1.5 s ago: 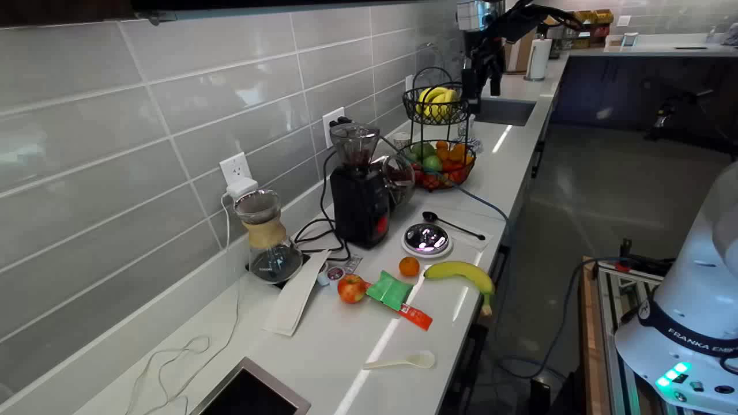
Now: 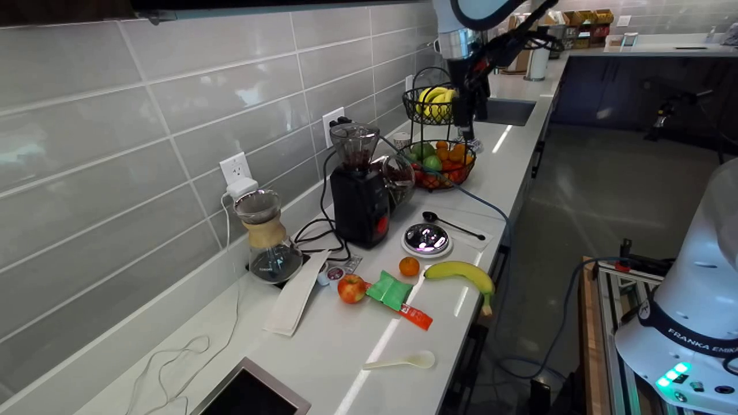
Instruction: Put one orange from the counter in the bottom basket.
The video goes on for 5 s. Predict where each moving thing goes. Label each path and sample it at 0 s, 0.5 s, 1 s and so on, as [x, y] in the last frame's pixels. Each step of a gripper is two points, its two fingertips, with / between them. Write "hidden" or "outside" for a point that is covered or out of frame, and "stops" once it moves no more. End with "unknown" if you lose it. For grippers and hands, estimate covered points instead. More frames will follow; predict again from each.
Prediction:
gripper: [483, 120]/[471, 139] [468, 142]/[461, 161] [469, 140]/[462, 160] [473, 178]/[470, 199] [458, 220]/[456, 242] [454, 238]/[455, 262] [437, 243]/[436, 268] [421, 255]/[415, 278] [410, 248]/[401, 269] [417, 251]/[407, 272] [411, 261]/[406, 273]

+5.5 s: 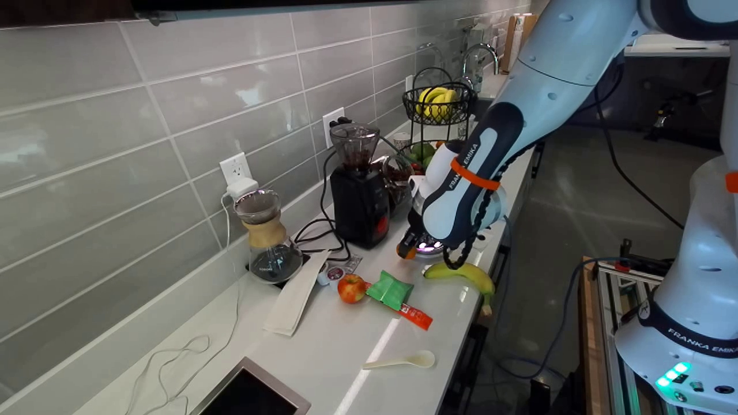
small orange: [407, 250] [405, 223] [421, 194] [429, 186] [436, 178] [439, 168] [441, 162] [444, 161] stops
gripper: [409, 247]/[402, 256] [406, 223]/[396, 229] [428, 188]/[416, 191] [439, 174]/[426, 175] [448, 169]/[435, 170] [449, 165]/[437, 166] [451, 152]/[439, 153] [455, 147]/[443, 149] [455, 149]/[443, 151] [458, 154]/[446, 156] [458, 156]/[447, 158]

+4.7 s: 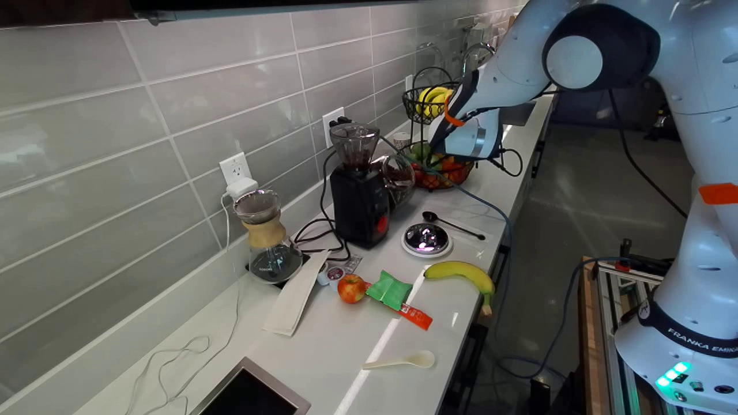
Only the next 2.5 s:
gripper: [459, 155]/[447, 157] [457, 158]/[446, 160] [454, 162]/[438, 164] [457, 150]/[433, 152] [462, 147]/[438, 150] [472, 146]/[446, 150]

